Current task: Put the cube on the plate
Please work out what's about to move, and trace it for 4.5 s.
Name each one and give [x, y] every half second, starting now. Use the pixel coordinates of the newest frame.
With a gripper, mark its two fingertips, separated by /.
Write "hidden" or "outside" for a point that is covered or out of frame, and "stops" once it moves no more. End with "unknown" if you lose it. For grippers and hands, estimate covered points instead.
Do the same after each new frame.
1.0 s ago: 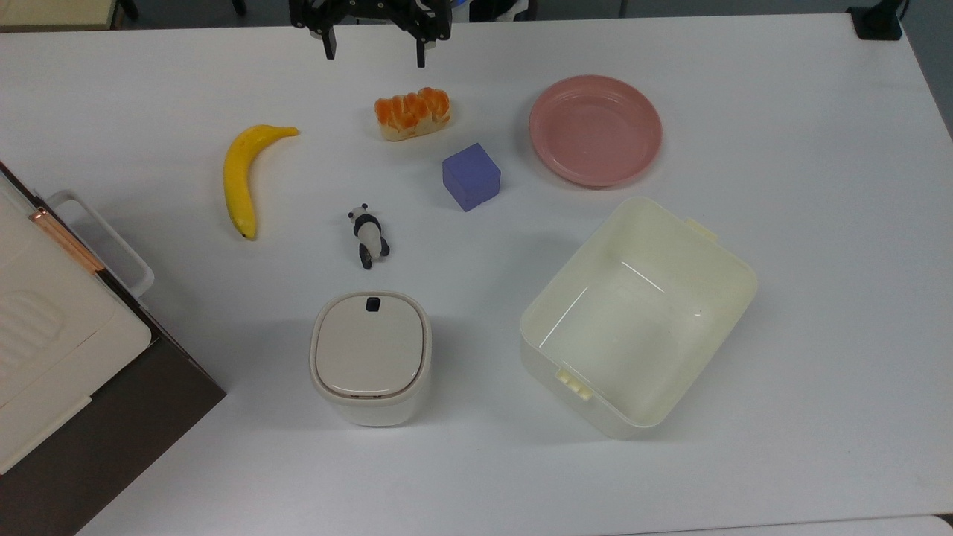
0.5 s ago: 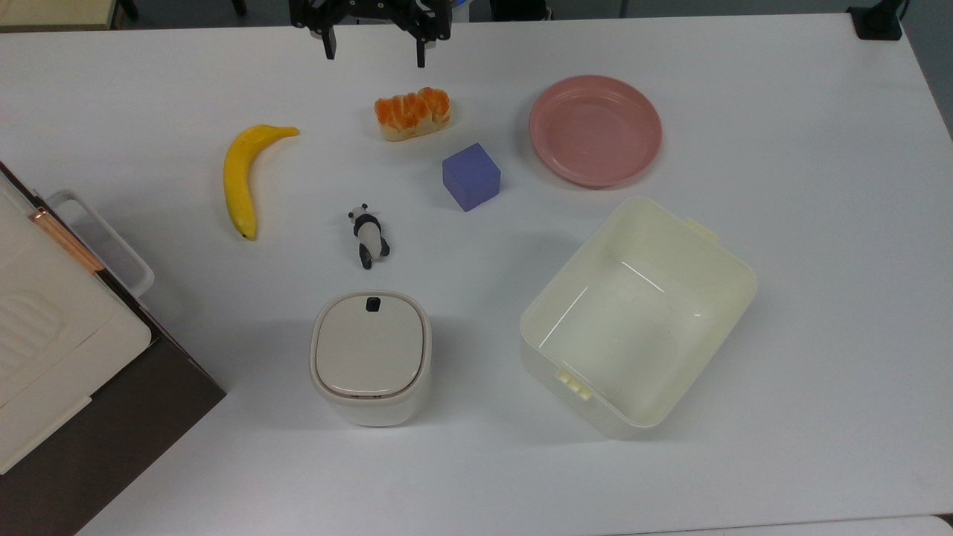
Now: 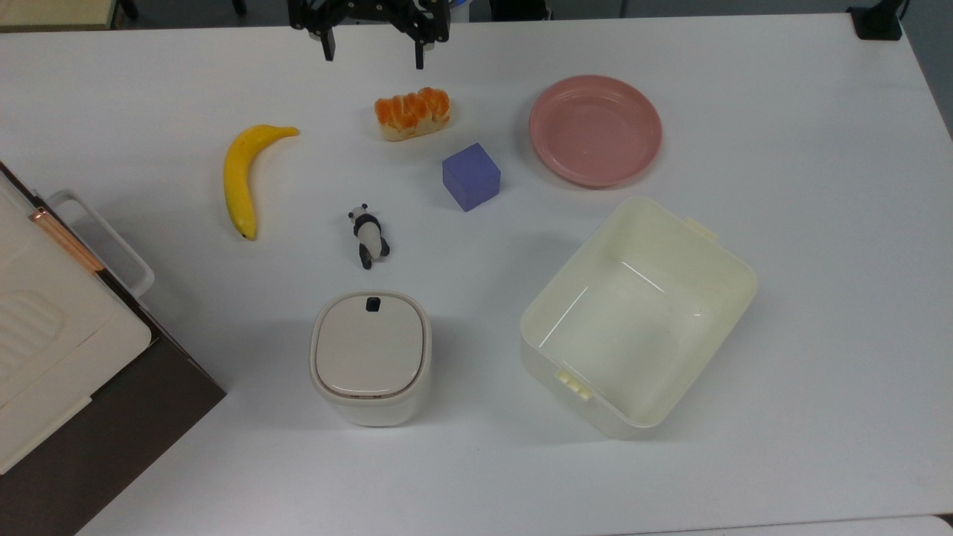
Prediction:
purple cube: [471, 177] [471, 177] [471, 177] [471, 177] [471, 177] [469, 176] [492, 145] [565, 95] [584, 91] [600, 102]
gripper: [334, 55]/[415, 63] [340, 73]/[420, 74] [392, 99]/[465, 89] [450, 127]/[512, 112] [447, 156]/[505, 141] [451, 178]/[490, 166] [463, 160]/[496, 149] [549, 95]/[580, 81] [570, 92]/[617, 71] [522, 111]/[582, 98]

